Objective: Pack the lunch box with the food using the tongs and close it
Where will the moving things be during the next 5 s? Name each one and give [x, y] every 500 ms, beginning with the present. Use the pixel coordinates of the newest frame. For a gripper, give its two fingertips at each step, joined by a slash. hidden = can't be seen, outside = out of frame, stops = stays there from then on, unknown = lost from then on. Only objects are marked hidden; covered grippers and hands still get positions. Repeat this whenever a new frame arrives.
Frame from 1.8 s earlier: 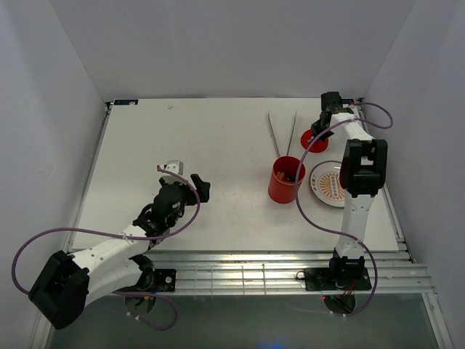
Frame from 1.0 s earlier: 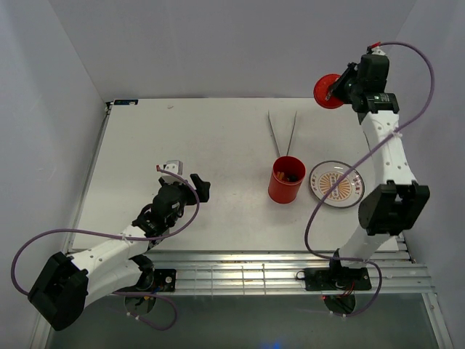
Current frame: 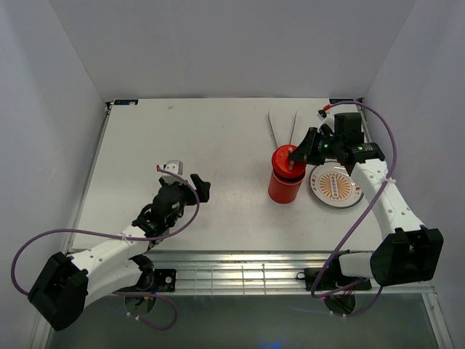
robot's right gripper: [289, 157]/[289, 157] [287, 164]/[288, 164] [287, 165]/[287, 165] [281, 164]/[281, 164] [278, 162]/[285, 164] [291, 153]/[291, 153] [297, 154]/[297, 154] [294, 137]/[294, 137] [292, 151]/[292, 151] stops

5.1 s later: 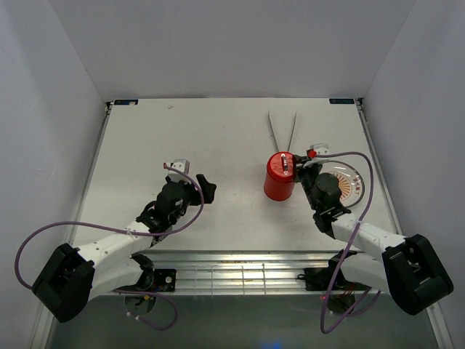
robot's right gripper: [294, 155]/[294, 155] [297, 140]/[297, 140] [295, 161]/[295, 161] [296, 155]/[296, 155] [296, 166]/[296, 166] [281, 151]/[281, 151] [275, 164]/[275, 164] [277, 152]/[277, 152] [271, 160]/[271, 160] [271, 166]/[271, 166] [274, 155]/[274, 155]

